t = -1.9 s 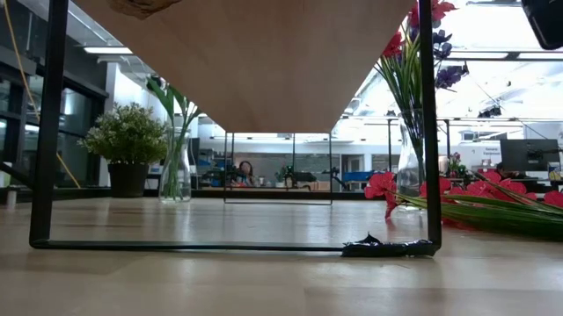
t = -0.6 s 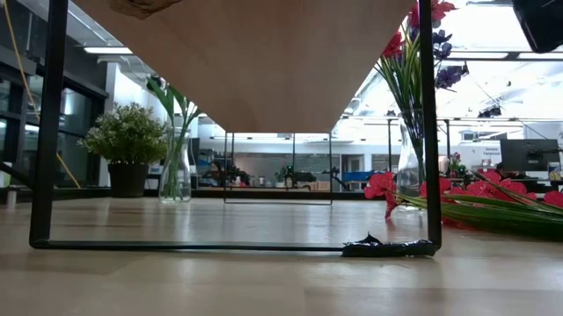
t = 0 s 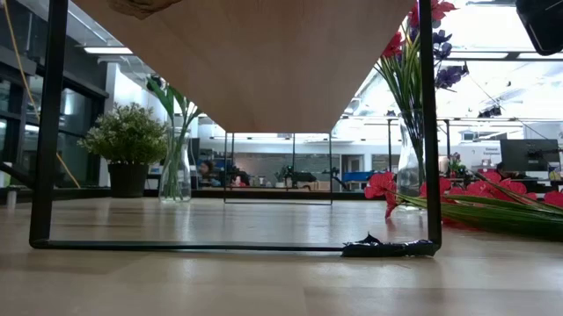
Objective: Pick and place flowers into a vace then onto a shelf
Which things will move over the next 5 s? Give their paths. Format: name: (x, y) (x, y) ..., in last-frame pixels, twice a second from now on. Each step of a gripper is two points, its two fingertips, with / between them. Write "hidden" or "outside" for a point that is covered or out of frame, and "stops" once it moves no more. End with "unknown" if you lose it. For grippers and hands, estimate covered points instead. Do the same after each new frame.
red flower bunch: (494, 207) (494, 207) (494, 207) (494, 207) (494, 207) (494, 205) (498, 197) (517, 157) (534, 110) (541, 31) hidden

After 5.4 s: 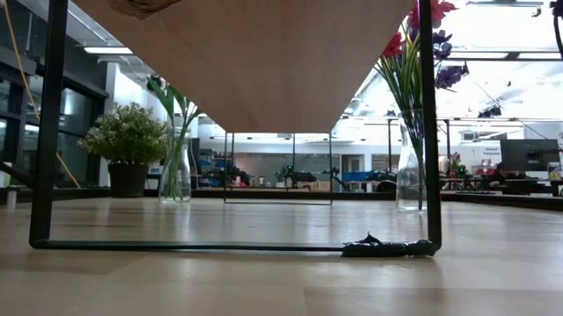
red flower bunch: hidden hidden hidden hidden hidden (466, 13) (447, 17) (432, 24) (420, 35) (419, 46) (418, 57)
robot's right gripper: outside outside outside outside outside outside (443, 8)/(443, 8) (432, 20)/(432, 20) (419, 34)/(419, 34) (420, 59)/(420, 59) (420, 65)/(420, 65)

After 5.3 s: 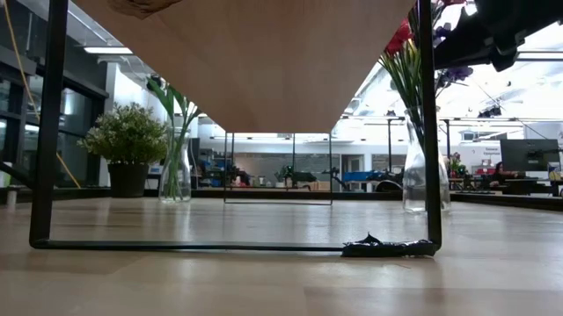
red flower bunch: (417, 63) (419, 70) (422, 76) stops
robot's left gripper: outside outside outside outside outside outside (115, 59)/(132, 58) (117, 73)/(131, 75) (120, 96)/(155, 102) (134, 115)/(166, 115) (123, 131)/(157, 126)
robot's right gripper: (421, 66)/(421, 66) (433, 58)/(433, 64) (476, 37)/(467, 51) outside/(553, 45) outside outside outside outside outside outside outside

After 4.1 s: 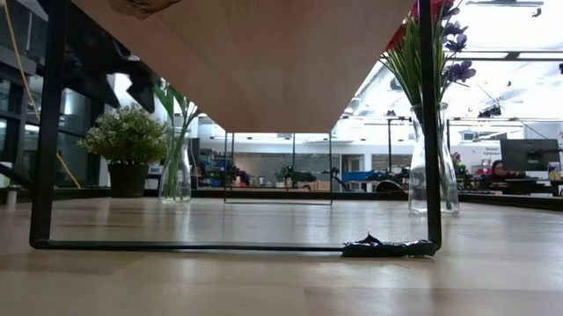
robot's left gripper: (123, 98)/(159, 104) (137, 119)/(169, 117) (123, 137)/(157, 131) (122, 140)/(155, 139) (135, 129)/(166, 128) (155, 118)/(185, 111) (155, 107)/(181, 106) (159, 111)/(185, 107) (161, 116)/(186, 112) (162, 116)/(189, 112) (170, 136)/(196, 133)

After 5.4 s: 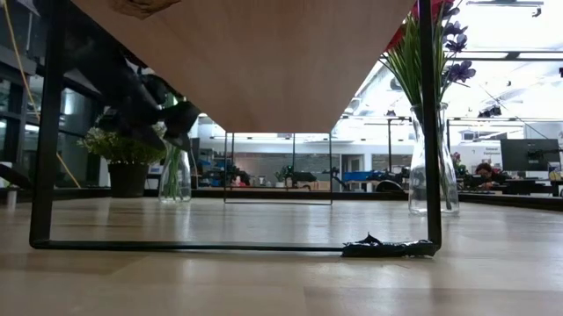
robot's left gripper: (169, 140)/(196, 141) (172, 138)/(199, 141) (175, 146)/(202, 147) (175, 147)/(202, 147) (173, 150)/(200, 150) (174, 153)/(201, 153) (176, 154)/(202, 153) (166, 159)/(192, 159) (167, 154)/(193, 155) stops

